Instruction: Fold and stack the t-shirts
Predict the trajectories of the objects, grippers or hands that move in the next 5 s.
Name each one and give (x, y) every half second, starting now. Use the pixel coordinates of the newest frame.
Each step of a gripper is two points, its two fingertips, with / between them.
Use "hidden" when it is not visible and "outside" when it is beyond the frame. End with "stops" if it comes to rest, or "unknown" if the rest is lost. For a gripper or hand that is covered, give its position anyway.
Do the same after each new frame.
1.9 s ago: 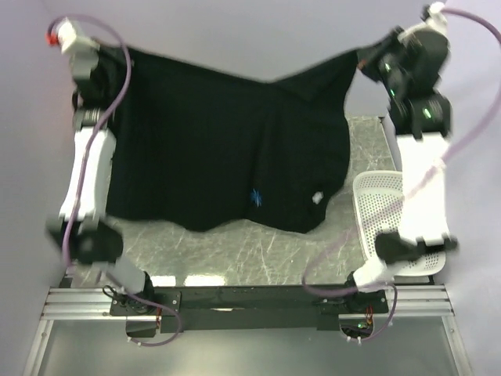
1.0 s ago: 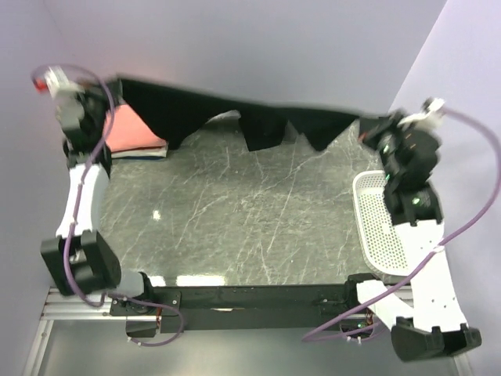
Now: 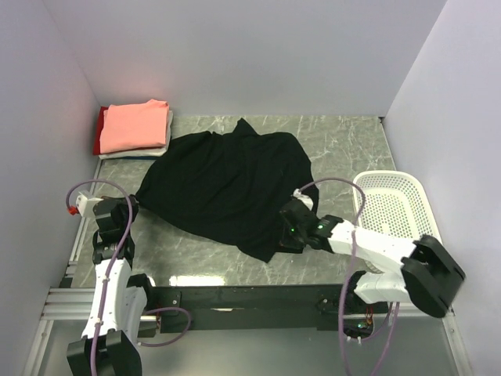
black t-shirt: (234, 188) (234, 188) (234, 188) (234, 188) (241, 189) (247, 192) (248, 193) (248, 193) (248, 193) (246, 196) (244, 195)
robot's left gripper: (132, 196)/(132, 196) (131, 196)/(131, 196) (132, 195)/(132, 195) (132, 195)/(132, 195) (136, 198)/(136, 198) (135, 205)/(135, 205) (138, 208)/(138, 208) (139, 206)/(139, 206) (136, 208)/(136, 208) (127, 209)/(127, 209) (127, 208)/(127, 208)
robot's right gripper: (280, 241)/(281, 241) (309, 189)/(321, 197) (311, 189)/(321, 197) (315, 195)/(315, 195) (335, 200)/(335, 200) (344, 205)/(351, 213) (303, 222)/(314, 227) (295, 244)/(306, 250) (296, 243)/(296, 243) (285, 239)/(285, 239) (297, 232)/(297, 232)

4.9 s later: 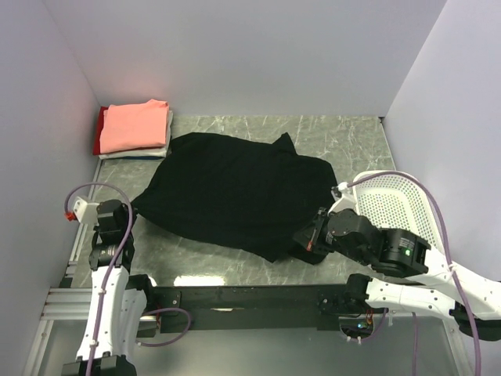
robot's left gripper: (126, 208)/(126, 208) (145, 198)/(145, 198) (146, 189)/(146, 189) (147, 180)/(148, 180) (150, 174)/(152, 172) (137, 174)/(146, 161) (145, 195)/(152, 182) (147, 190)/(155, 177) (148, 190)/(156, 177) (147, 189)/(155, 176) (147, 197)/(155, 184)
robot's right gripper: (294, 235)/(294, 235) (305, 194)/(305, 194) (305, 185)/(305, 185) (309, 178)/(309, 178) (310, 179)/(311, 180) (291, 197)/(303, 202) (293, 226)/(304, 233) (303, 243)/(313, 253) (312, 245)/(318, 250) (327, 223)/(327, 223) (332, 225)/(341, 232)

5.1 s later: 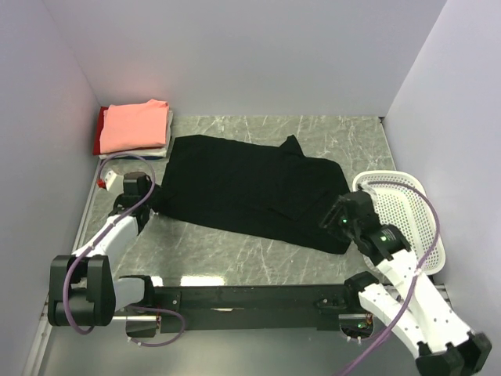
robot's left gripper: (147, 198)/(155, 185) (151, 207)/(159, 194) (153, 214)/(160, 201) (154, 213)/(159, 204) (156, 200)/(157, 198) (158, 191)/(159, 191) (155, 189)/(157, 187) (141, 191)/(147, 180) (154, 205)/(161, 195) (166, 192)/(174, 186) (167, 192)/(174, 188)
robot's right gripper: (317, 221)/(327, 227) (250, 219)/(261, 219) (203, 203)/(212, 201) (181, 200)/(190, 198) (196, 217)/(207, 212) (199, 217)/(204, 215) (207, 212)/(207, 212) (207, 215)/(207, 215) (197, 213)/(202, 212) (223, 194)/(228, 194) (230, 199)/(234, 199)

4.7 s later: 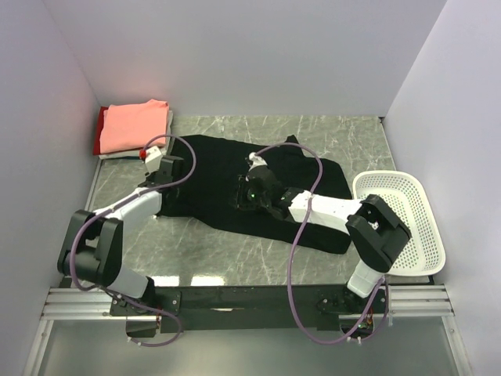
robot's left gripper: (166, 188)/(174, 184) (169, 190)/(175, 187) (169, 194)/(175, 192) (170, 196)/(171, 196) (169, 195)/(169, 195) (169, 192)/(172, 191) (170, 196)/(177, 194) (174, 196)/(174, 196) (171, 191)/(171, 191) (171, 177)/(171, 177) (178, 194)/(185, 192)
robot's right gripper: (229, 201)/(233, 201) (229, 200)/(233, 200) (223, 206)/(229, 206) (213, 219)/(221, 218) (197, 220)/(207, 216) (198, 222)/(206, 218) (201, 221)/(201, 221) (202, 221)/(202, 221) (211, 216)/(211, 216) (227, 200)/(227, 200) (229, 196)/(229, 196)

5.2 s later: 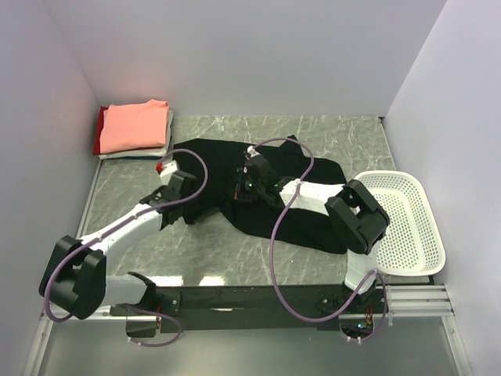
black t-shirt: (261, 193) (261, 193) (261, 193) (261, 192) (261, 192) (258, 192) (257, 193) (256, 193) (256, 192) (253, 192) (250, 192)
robot's left gripper: (186, 207)/(194, 203) (187, 219)/(192, 216) (186, 218)/(186, 218) (171, 202)/(171, 202) (162, 179)/(162, 179) (156, 188)/(164, 181) (159, 219)/(167, 210) (164, 212)/(169, 205) (151, 202)/(151, 202) (131, 205)/(138, 193) (162, 186)/(162, 185)
robot's right gripper: (229, 195)/(229, 195) (228, 195)/(228, 195) (229, 194)/(229, 194) (233, 190)/(233, 190) (228, 188)/(228, 188) (214, 213)/(215, 213) (215, 214)/(221, 214) (235, 210)/(241, 210) (257, 217)/(263, 218) (271, 226)/(277, 228) (272, 221)/(278, 223)

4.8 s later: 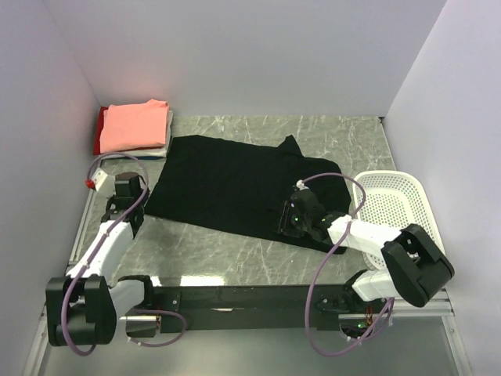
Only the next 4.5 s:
black t-shirt: (250, 192) (250, 192) (248, 195) (246, 204) stops
robot's left gripper: (138, 194)/(140, 190) (175, 190)/(175, 190) (159, 205)/(159, 205) (154, 222)/(154, 222) (156, 205)/(159, 200) (161, 204)/(164, 199) (161, 201)/(164, 196) (163, 200)/(166, 195) (161, 176)/(166, 170) (174, 143)/(180, 138)
robot's right gripper: (273, 228)/(279, 230) (275, 214)/(282, 216) (280, 222)/(287, 224) (284, 236)/(290, 238) (291, 226)/(301, 230) (292, 228)/(300, 232) (293, 225)/(293, 225) (280, 200)/(280, 200) (270, 174)/(280, 179) (285, 141)/(294, 147)

